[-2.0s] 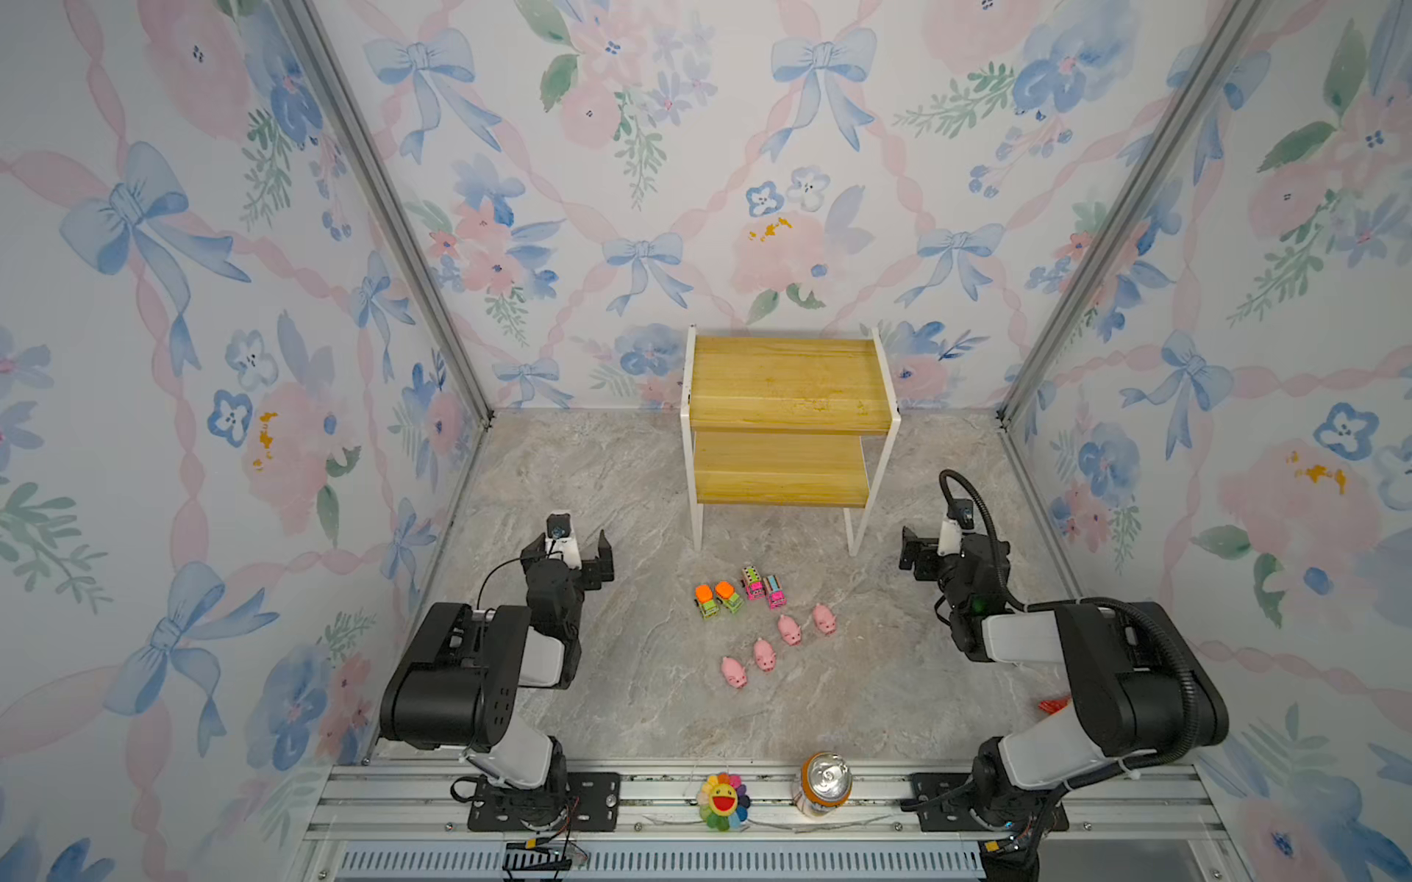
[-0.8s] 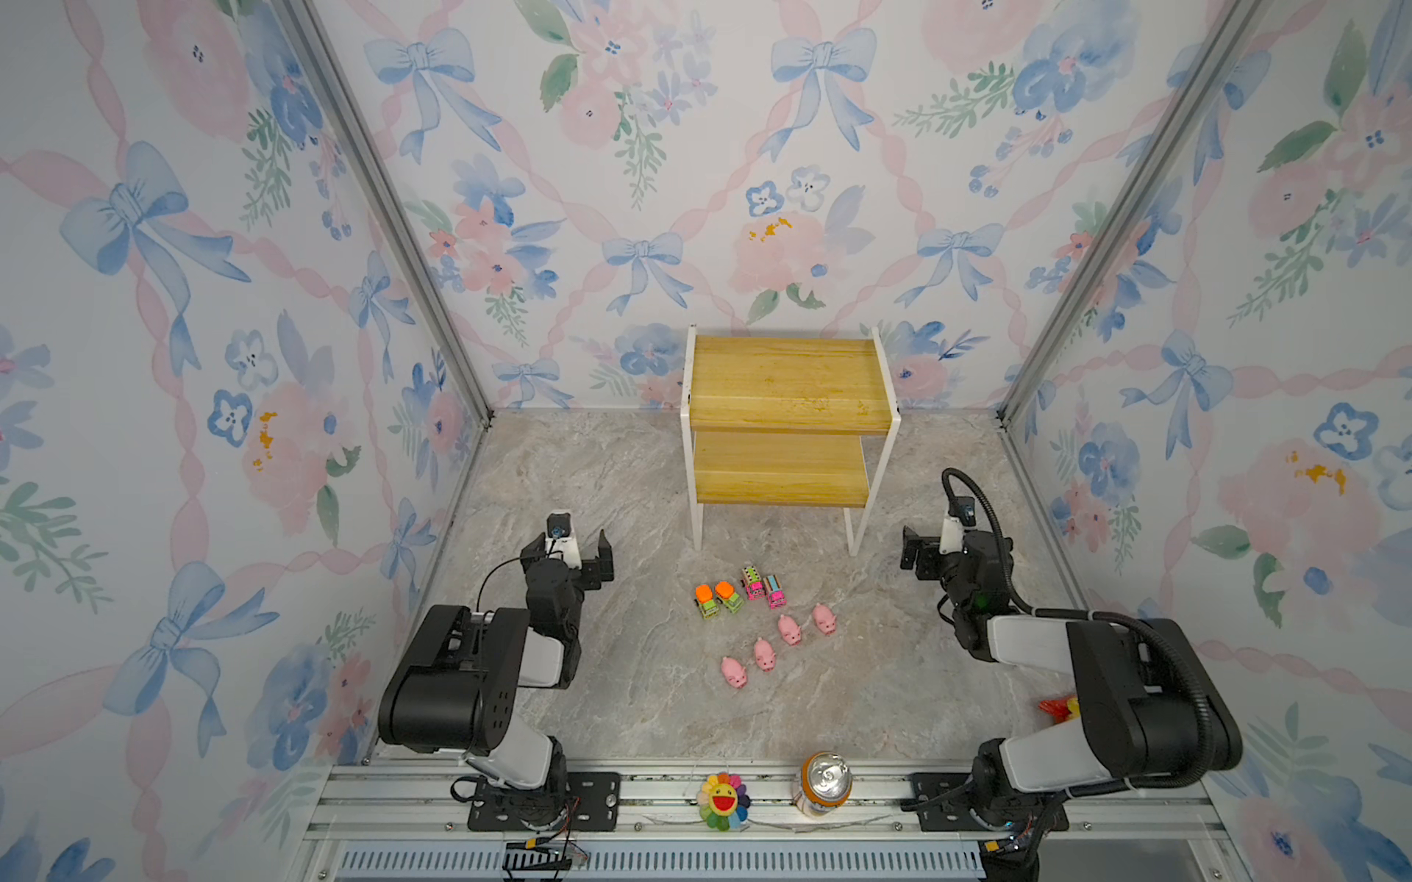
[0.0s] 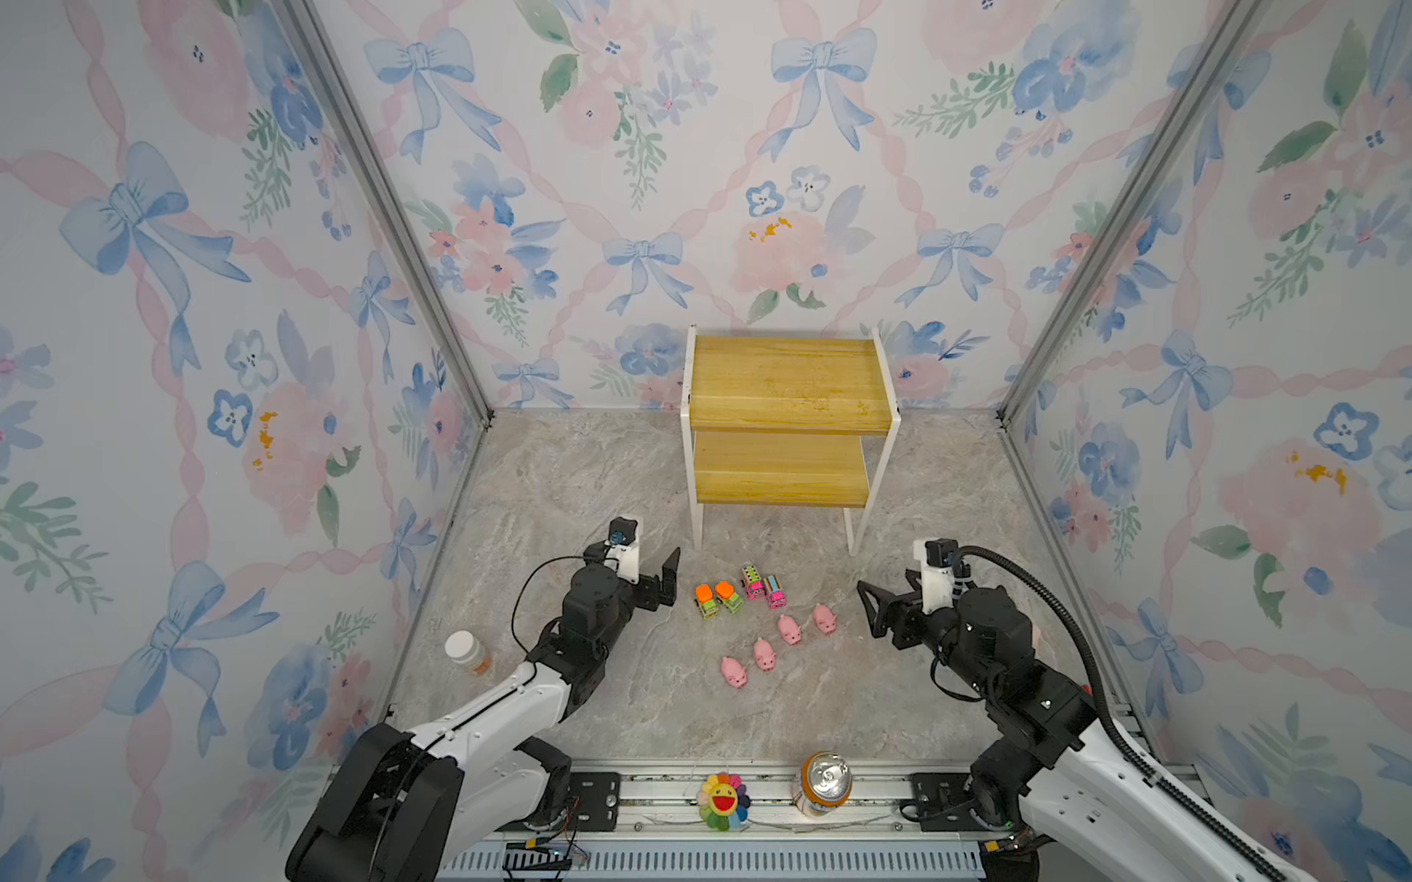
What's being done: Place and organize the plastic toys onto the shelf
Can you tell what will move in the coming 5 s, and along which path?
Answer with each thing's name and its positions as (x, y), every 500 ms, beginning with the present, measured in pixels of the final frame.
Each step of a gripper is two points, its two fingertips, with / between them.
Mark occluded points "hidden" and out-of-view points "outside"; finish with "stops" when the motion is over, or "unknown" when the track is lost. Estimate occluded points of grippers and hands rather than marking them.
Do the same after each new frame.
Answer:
robot's left gripper: (624, 536)/(676, 549) (628, 572)/(678, 583) (630, 581)/(679, 590) stops
robot's right gripper: (858, 585)/(903, 575) (830, 631)/(875, 620) (820, 627)/(860, 616) (814, 632)/(850, 620) (819, 630)/(846, 621) (818, 631)/(840, 621) (822, 623)/(841, 615) (823, 629)/(841, 621) (820, 625)/(833, 619) (820, 622)/(829, 618) (820, 605)/(828, 601)

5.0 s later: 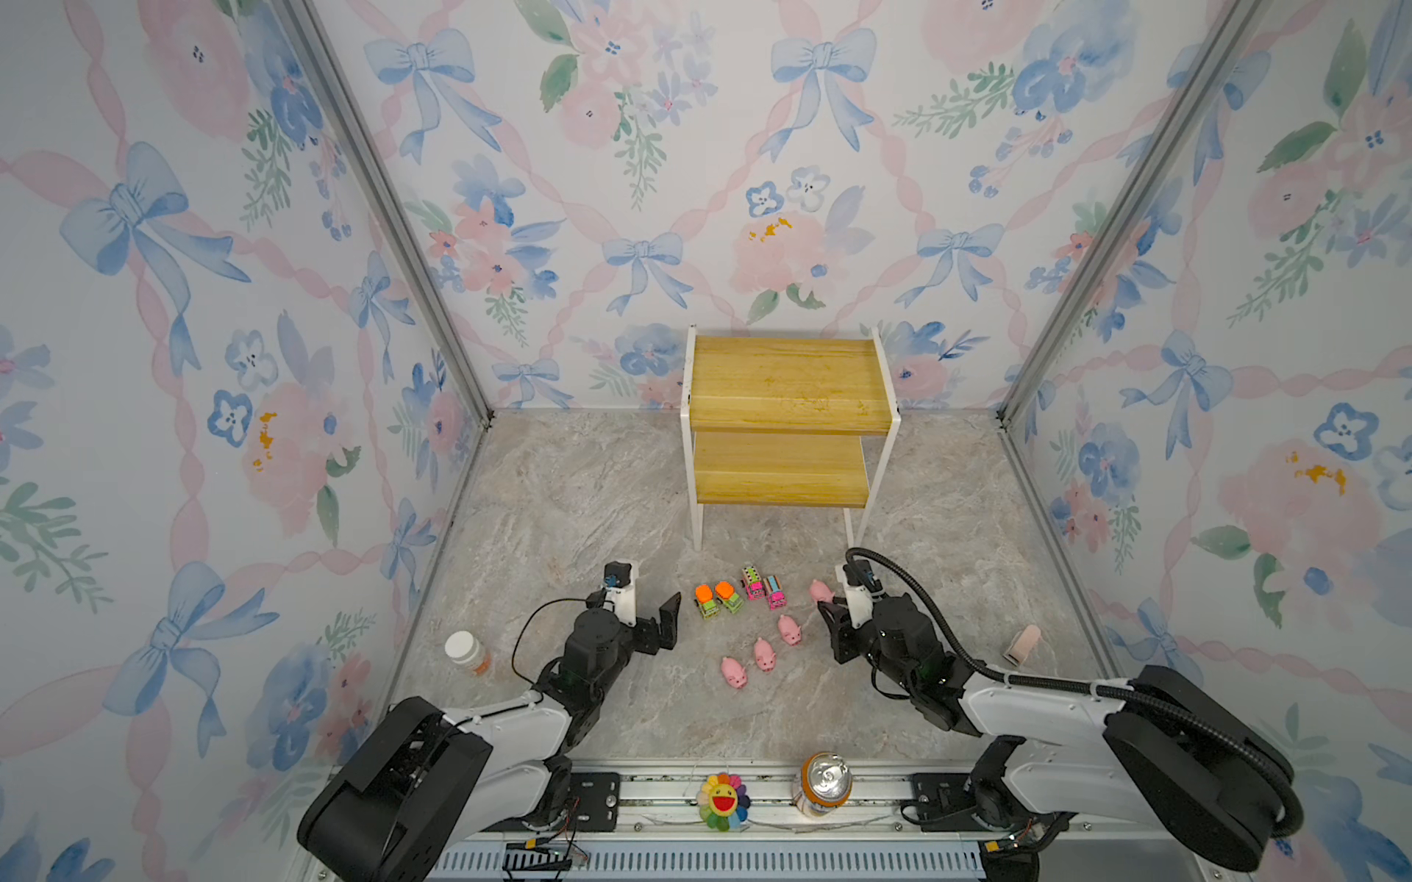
pink toy pig: (821, 593) (826, 536) (831, 486) (839, 475) stops
robot's right gripper: (820, 605)/(828, 601) (817, 540)/(828, 536) (828, 494)/(840, 492) (831, 483)/(843, 482) (838, 486)/(850, 487) (834, 486)/(846, 487) (835, 488)/(847, 489) (831, 486)/(847, 486) (821, 490)/(849, 490) (820, 530)/(859, 524) (849, 607)/(888, 595)

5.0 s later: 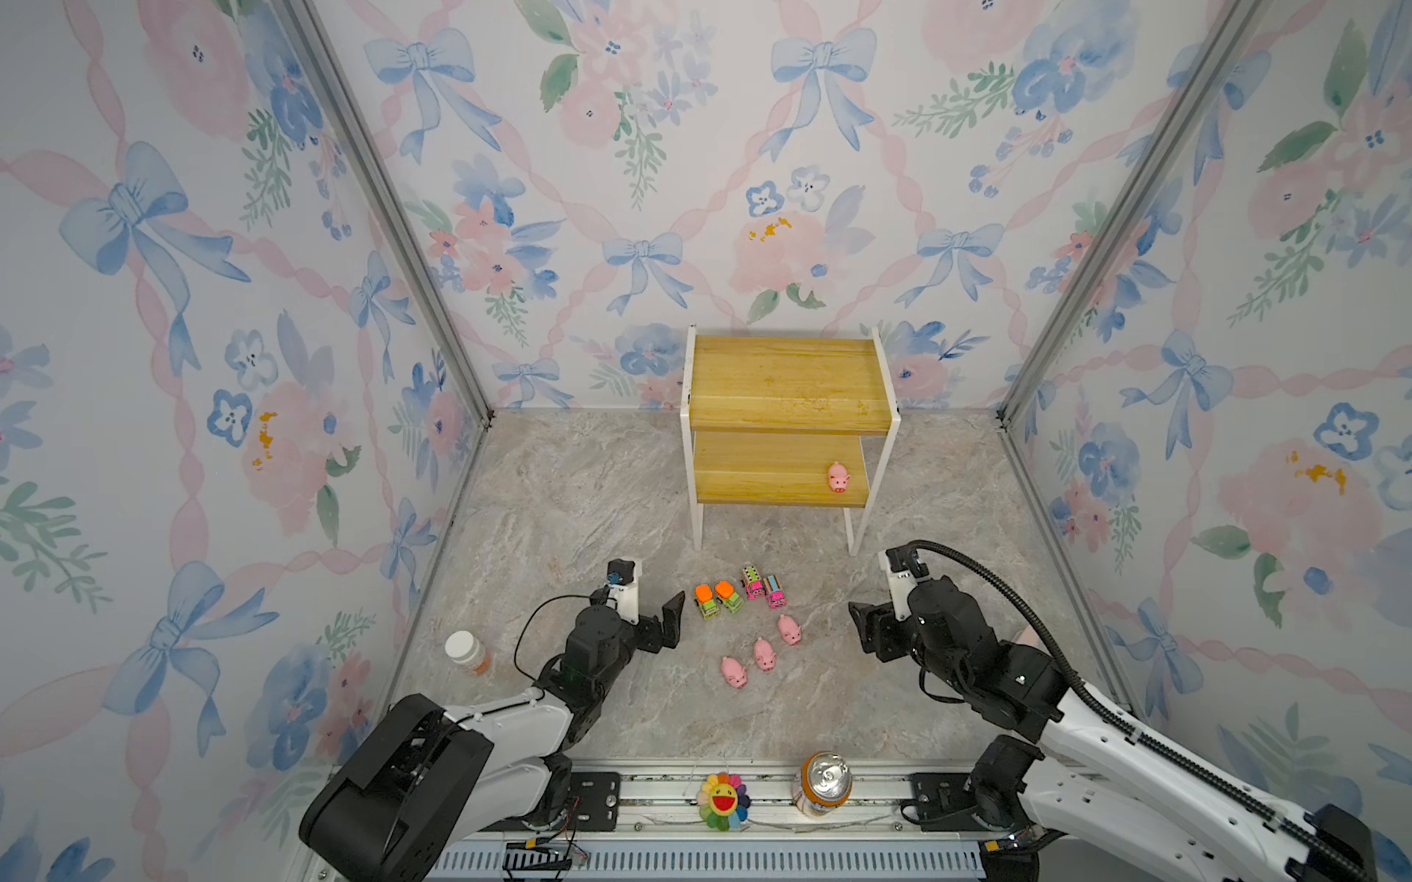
pink toy pig: (790, 628) (790, 628) (790, 628) (790, 628) (790, 628) (790, 628) (790, 628) (791, 628) (792, 629) (792, 630) (781, 594)
robot's right gripper: (849, 607)/(888, 595) (814, 642)/(847, 626) (777, 641)/(808, 622) (785, 642)/(816, 624) (783, 647)/(812, 631) (780, 640)/(806, 626) (777, 635)/(800, 623) (784, 640)/(806, 628) (783, 636)/(798, 627) (784, 639)/(796, 631) (772, 606)/(784, 599)

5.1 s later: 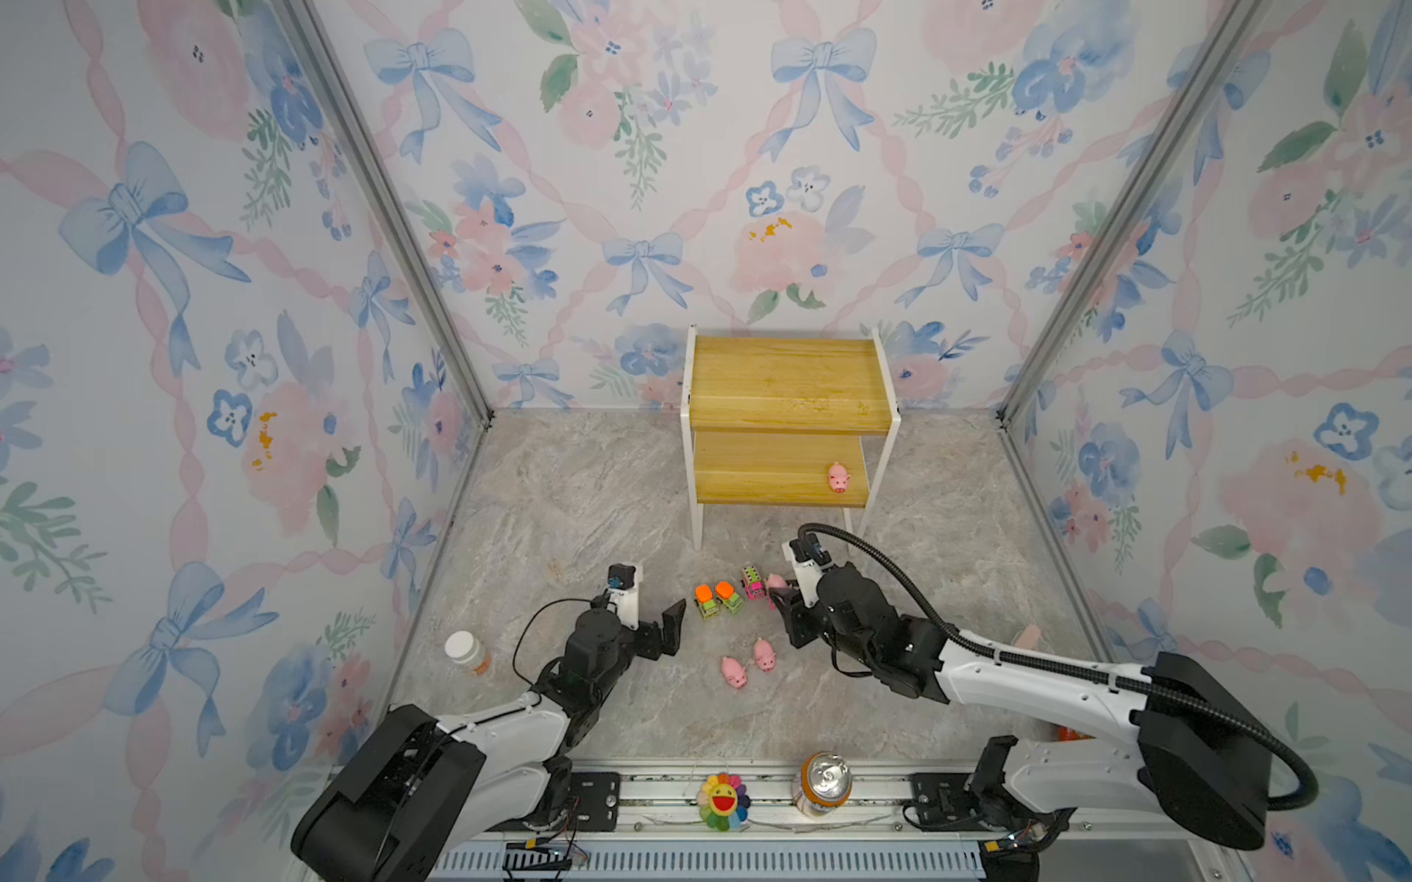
pink toy pig: (779, 584) (786, 542) (793, 500) (794, 479) (798, 475) (797, 476) (795, 477) (792, 478) (792, 481) (792, 485) (793, 504)
robot's right gripper: (772, 592)/(784, 586) (783, 524)/(796, 520) (785, 499)/(799, 497) (785, 483)/(800, 482) (793, 478)/(807, 478) (788, 479)/(802, 478) (786, 478)/(800, 478) (783, 484)/(797, 483) (783, 486)/(798, 485) (780, 490)/(803, 489) (780, 499)/(813, 495)

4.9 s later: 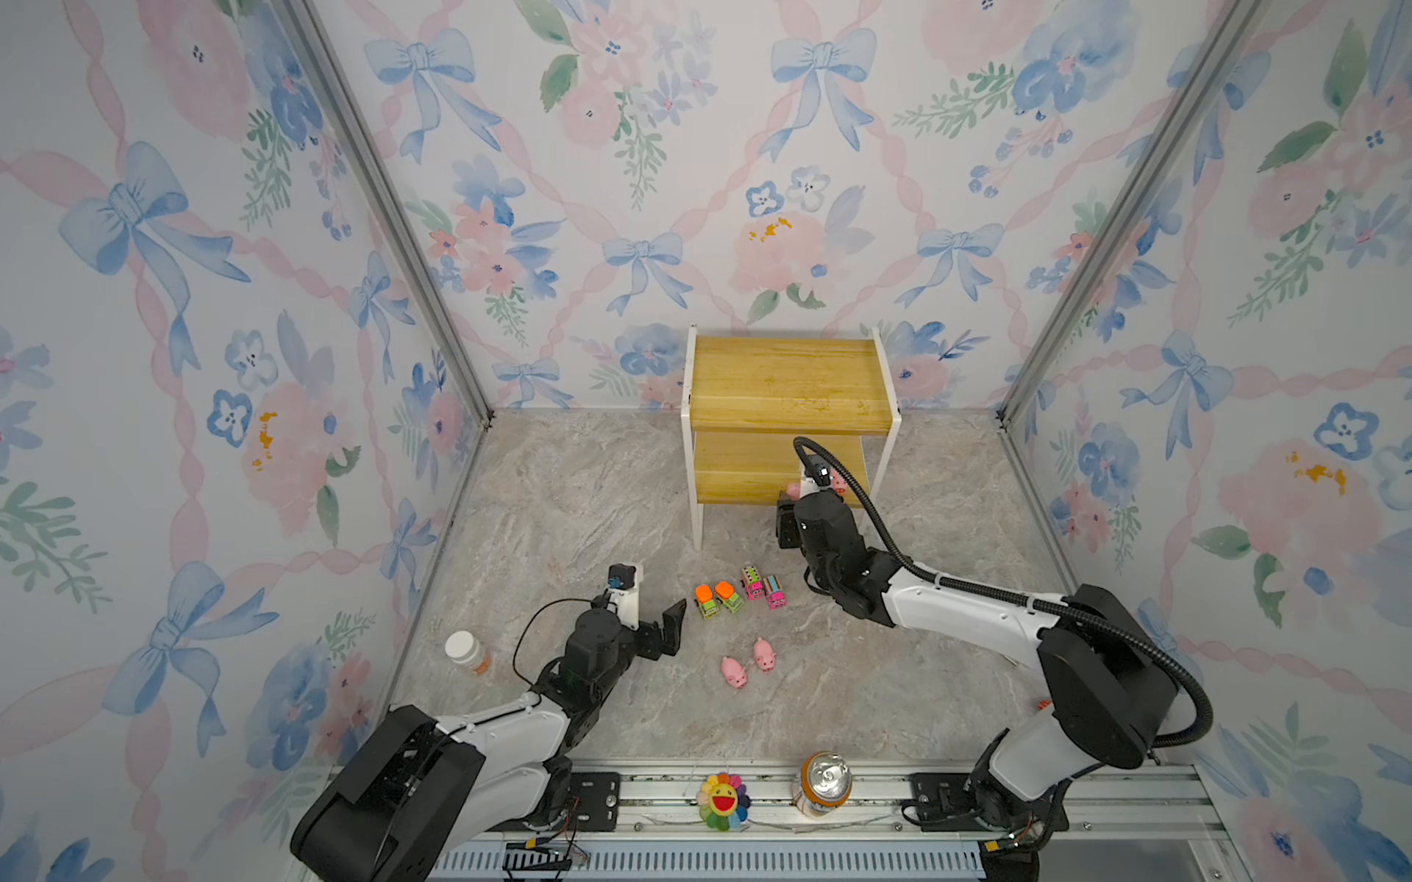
pink toy pig: (794, 492) (788, 551) (757, 560) stops
pink toy pig: (763, 653) (763, 653) (763, 653) (763, 653) (763, 653) (764, 651) (766, 648) (781, 585) (796, 521) (806, 483) (798, 476)
robot's right gripper: (780, 496)/(811, 493) (793, 530)/(831, 523) (820, 577)/(857, 569) (790, 629)/(821, 613) (759, 671)/(785, 649) (753, 667)/(772, 652) (758, 659)/(768, 651) (755, 615)/(765, 607) (800, 513)/(813, 510) (798, 492)/(811, 490) (789, 483)/(802, 481)

